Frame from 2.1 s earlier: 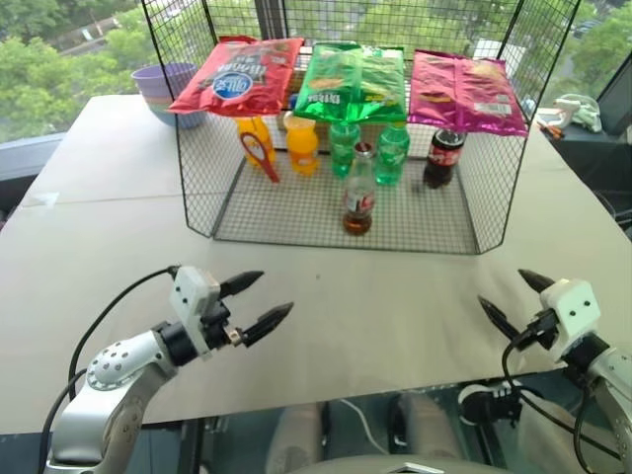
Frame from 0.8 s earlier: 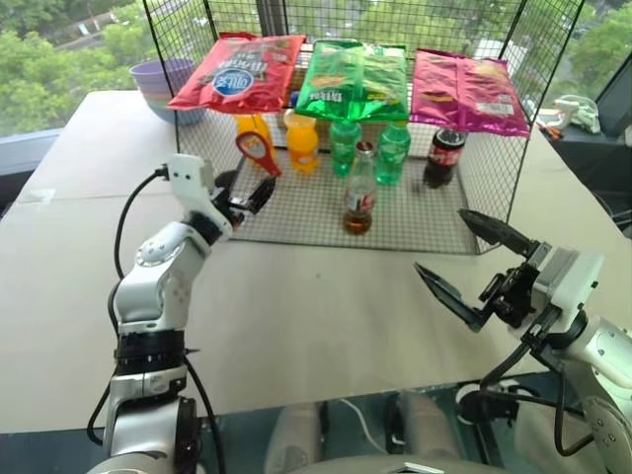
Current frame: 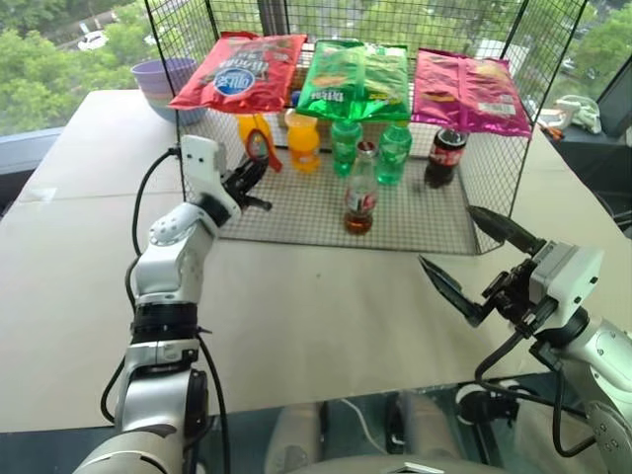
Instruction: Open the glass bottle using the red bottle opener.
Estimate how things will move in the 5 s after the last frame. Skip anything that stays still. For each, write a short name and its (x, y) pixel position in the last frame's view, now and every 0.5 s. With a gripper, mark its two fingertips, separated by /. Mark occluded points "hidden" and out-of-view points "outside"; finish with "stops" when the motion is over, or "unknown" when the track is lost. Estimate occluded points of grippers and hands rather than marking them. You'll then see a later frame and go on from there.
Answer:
red bottle opener: (263, 150) (263, 153) (267, 152) (270, 163) (281, 198) (322, 222) (353, 230) (357, 235) (355, 237) stops
left gripper: (259, 156)/(268, 159) (261, 160)/(268, 163) (267, 159)/(273, 161) (269, 170)/(276, 172) (280, 205)/(286, 207) (320, 227)/(326, 231) (352, 236)/(358, 240) (357, 241)/(363, 245) (355, 242)/(360, 246) (356, 245)/(361, 249) (356, 250)/(362, 254)
right gripper: (418, 255)/(466, 206) (418, 255)/(466, 208) (419, 259)/(465, 215) (420, 263)/(466, 222) (410, 268)/(445, 231) (385, 266)/(400, 238) (364, 261)/(375, 242) (355, 273)/(368, 250) (351, 279)/(366, 255) (350, 279)/(365, 256) (352, 276)/(361, 262)

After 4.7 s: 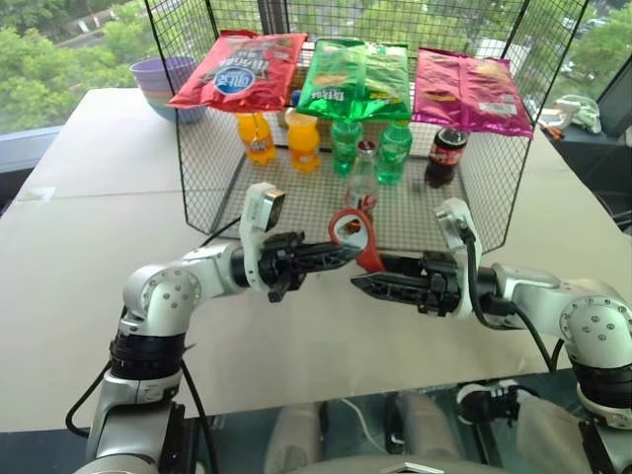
red bottle opener: (355, 240) (354, 243) (373, 242) (394, 229) (405, 220) (412, 223) (418, 221) (423, 210) (424, 205) (421, 208) (418, 211)
glass cola bottle: (360, 193) (360, 193) (360, 193) (360, 193) (360, 193) (360, 193) (362, 192) (348, 193) (328, 208) (325, 224) (322, 241)
red metal bottle cap: (365, 147) (365, 147) (365, 147) (365, 147) (365, 147) (365, 147) (366, 145) (346, 143) (320, 158) (319, 179) (318, 199)
left gripper: (357, 246)/(362, 250) (355, 253)/(361, 257) (327, 226)/(335, 251) (309, 197)/(331, 223) (319, 187)/(350, 212) (344, 178)/(373, 203) (357, 173)/(382, 194) (344, 174)/(369, 195) (323, 187)/(348, 212) (322, 196)/(348, 226) (320, 206)/(347, 240)
right gripper: (350, 279)/(365, 256) (354, 274)/(359, 265) (367, 271)/(374, 264) (386, 254)/(395, 248) (395, 244)/(406, 239) (402, 246)/(412, 241) (407, 245)/(417, 240) (411, 234)/(422, 229) (411, 229)/(423, 224) (409, 231)/(421, 226) (407, 234)/(419, 229)

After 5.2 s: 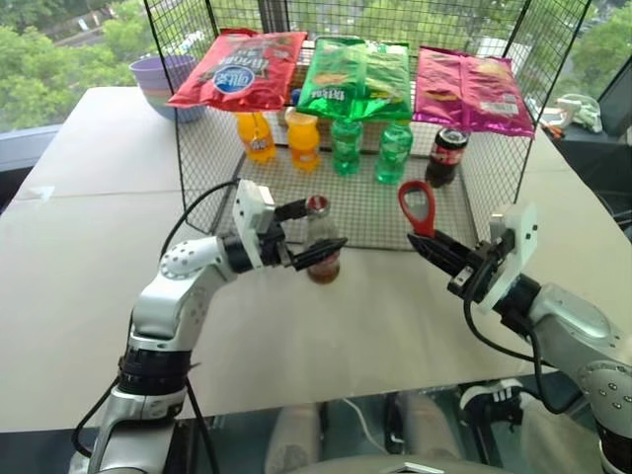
red bottle opener: (418, 211) (416, 212) (415, 212) (420, 199) (406, 203) (399, 210) (393, 210) (390, 208) (391, 203) (396, 192) (402, 181)
glass cola bottle: (322, 244) (322, 244) (322, 244) (355, 240) (372, 247) stops
red metal bottle cap: (318, 203) (318, 203) (318, 202) (355, 199) (387, 207) (384, 207) (382, 205) (381, 204) (370, 212) (346, 232) (322, 253)
left gripper: (320, 202)/(348, 239) (322, 208)/(343, 238) (325, 214)/(341, 238) (360, 211)/(375, 237) (381, 217)/(394, 246) (380, 219)/(392, 247) (379, 219)/(389, 244) (377, 218)/(387, 242) (376, 218)/(387, 241) (379, 218)/(391, 242) (382, 218)/(394, 244)
right gripper: (407, 234)/(419, 229) (405, 235)/(417, 230) (404, 236)/(416, 230) (412, 222)/(424, 215) (410, 208)/(417, 201) (410, 211)/(415, 203) (407, 211)/(412, 202) (403, 211)/(408, 202) (403, 205)/(409, 196) (410, 195)/(416, 186) (416, 185)/(423, 175)

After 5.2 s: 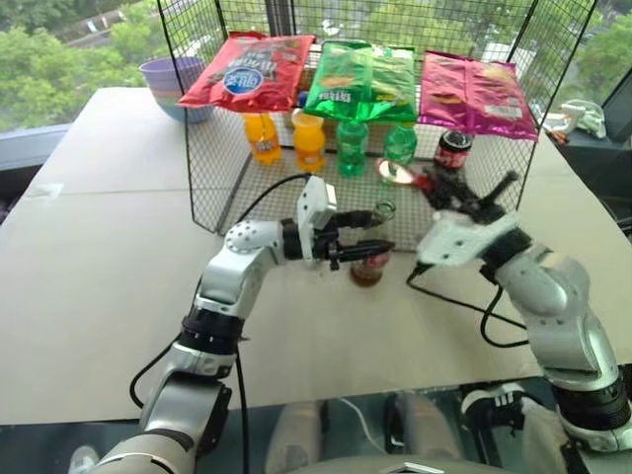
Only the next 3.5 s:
red bottle opener: (405, 177) (457, 238) (430, 279) (433, 283) stops
red metal bottle cap: (312, 261) (270, 275) stops
left gripper: (383, 218)/(395, 245) (381, 217)/(394, 244) (381, 216)/(393, 243) (371, 219)/(386, 246) (361, 213)/(381, 250) (342, 221)/(365, 263) (309, 251)/(331, 292) (276, 280)/(297, 320)
right gripper: (419, 181)/(426, 171) (452, 257)/(462, 253) (419, 290)/(436, 282) (423, 268)/(466, 245) (419, 264)/(462, 239) (429, 270)/(473, 243) (461, 290)/(505, 262) (493, 310)/(537, 280)

